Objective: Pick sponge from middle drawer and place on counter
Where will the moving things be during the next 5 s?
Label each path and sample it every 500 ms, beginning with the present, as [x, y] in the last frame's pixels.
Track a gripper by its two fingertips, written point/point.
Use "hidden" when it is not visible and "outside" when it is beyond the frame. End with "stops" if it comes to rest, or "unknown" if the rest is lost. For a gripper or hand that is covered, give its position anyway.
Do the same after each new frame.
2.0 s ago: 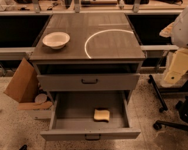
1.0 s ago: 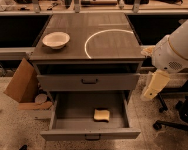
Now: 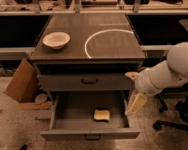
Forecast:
robot gripper with yellow fingers: [126, 74]/[127, 114] [123, 77]/[124, 115] [121, 79]/[120, 116] [116, 85]/[116, 119] [111, 91]/[112, 123] [109, 93]/[110, 125] [107, 95]/[109, 126] [107, 98]/[108, 128] [107, 100]/[107, 128] [108, 98]/[106, 125] [108, 97]/[105, 123]

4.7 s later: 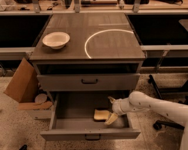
yellow sponge: [102, 115] [102, 115] [102, 115] [102, 115] [102, 115] [102, 115] [101, 116] [104, 114] [107, 113] [109, 112] [111, 110]
robot gripper with yellow fingers: [108, 98]/[106, 124] [107, 97]/[105, 123] [106, 98]/[104, 124] [103, 100]/[103, 126] [101, 101]/[101, 126] [100, 105]/[100, 125] [100, 110]/[99, 121] [102, 108]/[102, 120] [105, 106]/[105, 118] [106, 105]/[107, 118] [108, 103]/[109, 117]

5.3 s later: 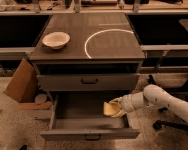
yellow sponge: [112, 110] [117, 105] [119, 100] [122, 96] [129, 88] [137, 73] [139, 68] [132, 55] [124, 42] [117, 38] [112, 36]
robot gripper with yellow fingers: [109, 103]/[111, 116] [113, 97]/[115, 112] [115, 93]/[118, 108] [117, 89]/[120, 105] [125, 80]/[128, 96] [132, 64]/[136, 82] [135, 59]/[138, 77] [127, 46]/[130, 64] [120, 33]/[123, 51] [113, 29]/[114, 46] [109, 27]/[109, 44]

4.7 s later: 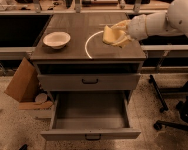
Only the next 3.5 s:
yellow sponge: [114, 37] [111, 36] [107, 35] [105, 35] [104, 39] [103, 43] stops
robot gripper with yellow fingers: [111, 28]/[112, 45] [108, 27]/[108, 43] [105, 27]/[104, 41] [103, 26]/[102, 40] [107, 22]/[104, 44] [114, 19]/[107, 48] [120, 17]/[112, 47] [126, 14]/[116, 45]

